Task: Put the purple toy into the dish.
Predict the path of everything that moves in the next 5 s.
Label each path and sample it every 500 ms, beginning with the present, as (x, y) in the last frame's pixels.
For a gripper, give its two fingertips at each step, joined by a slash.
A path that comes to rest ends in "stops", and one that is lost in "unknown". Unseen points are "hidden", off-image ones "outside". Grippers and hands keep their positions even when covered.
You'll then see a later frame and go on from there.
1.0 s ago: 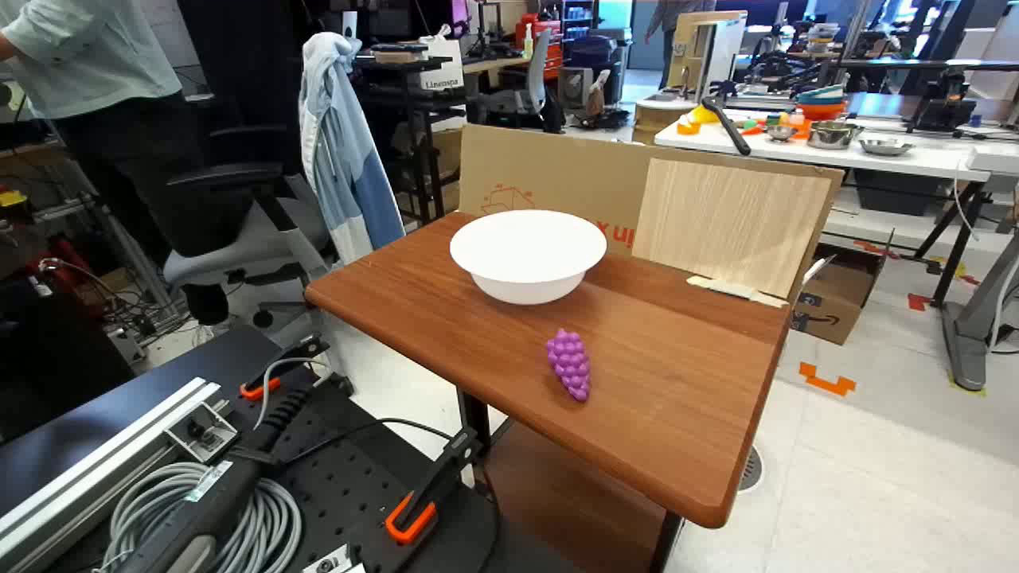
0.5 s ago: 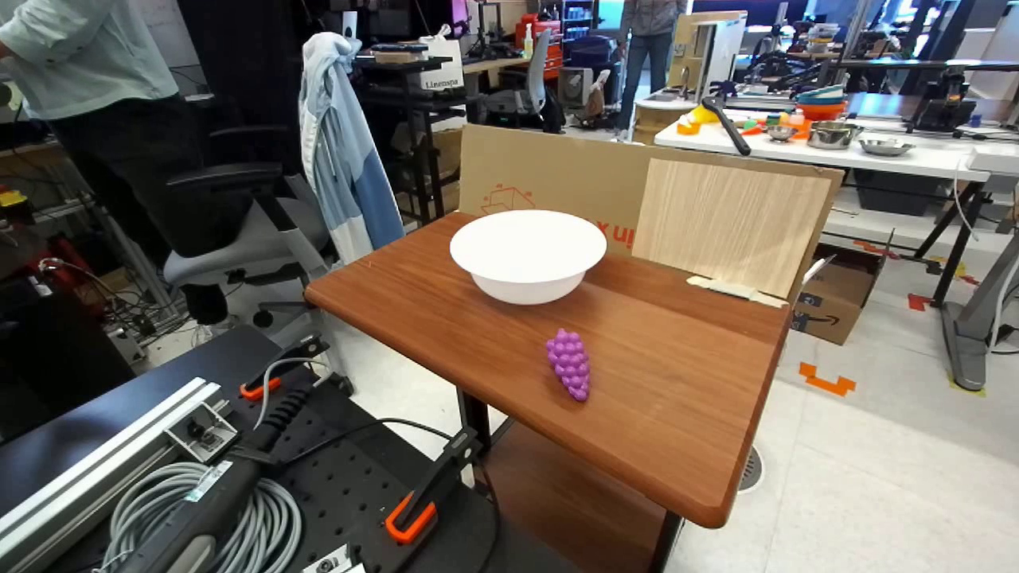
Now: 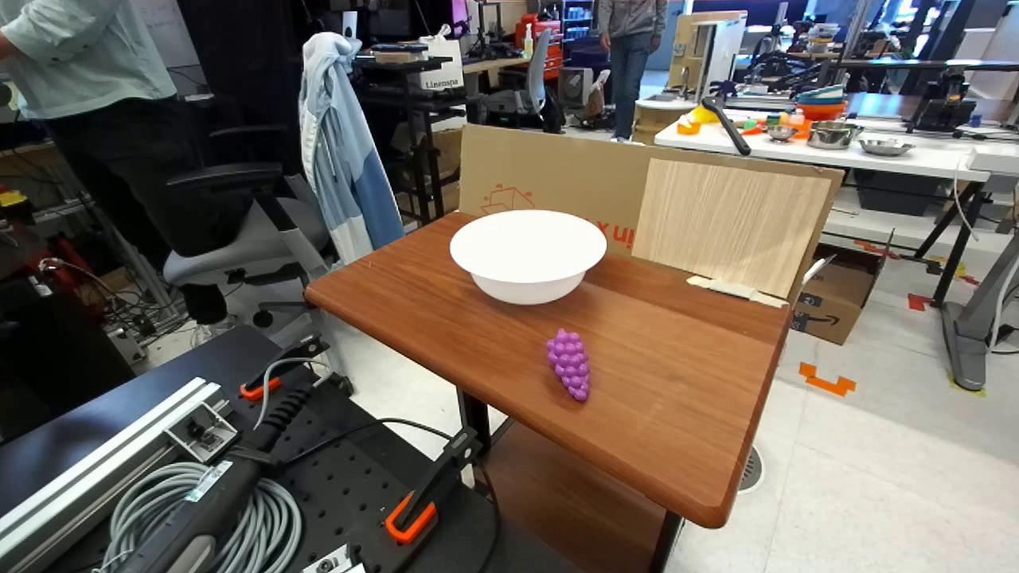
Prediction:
gripper: outside outside outside outside (479, 18)/(358, 41) (493, 50)/(354, 75) (584, 103)/(412, 122) (588, 117)/(420, 135) (602, 131)/(477, 156) (644, 225)/(534, 237) (673, 252)/(571, 261)

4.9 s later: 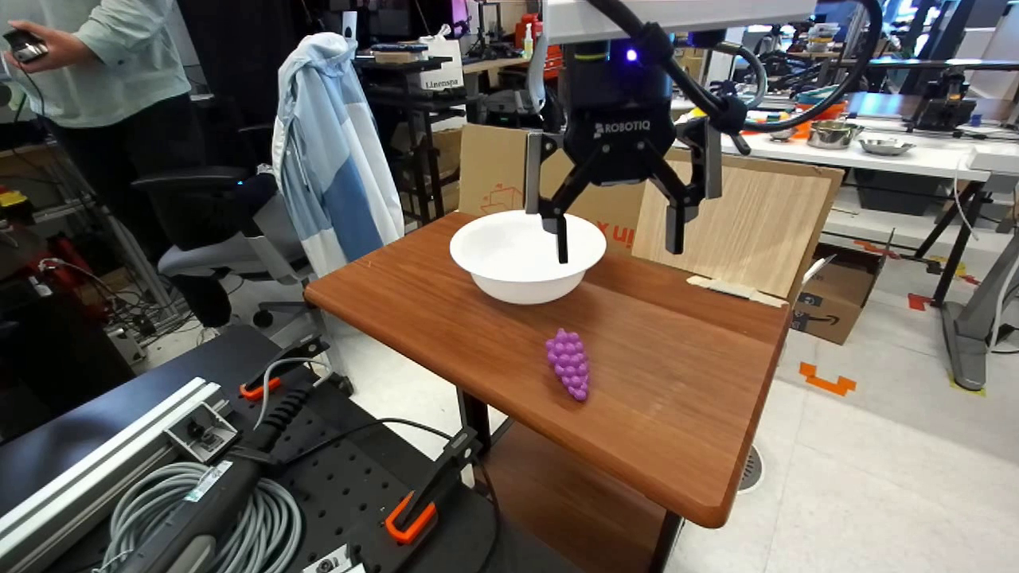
purple toy grapes: (568, 364) (568, 364) (568, 364) (569, 364) (575, 353) (582, 342) (587, 308) (565, 176) (537, 174) (531, 216) (540, 237)
gripper: (671, 253)/(568, 262) (669, 237)/(577, 258) (588, 306)/(506, 316) (597, 342)/(515, 345) (601, 355)/(528, 357) (603, 369)/(563, 368) (608, 320)/(566, 318) (596, 159)/(555, 162) (545, 169)/(512, 171) (551, 251)/(520, 247) (573, 261)/(516, 249)

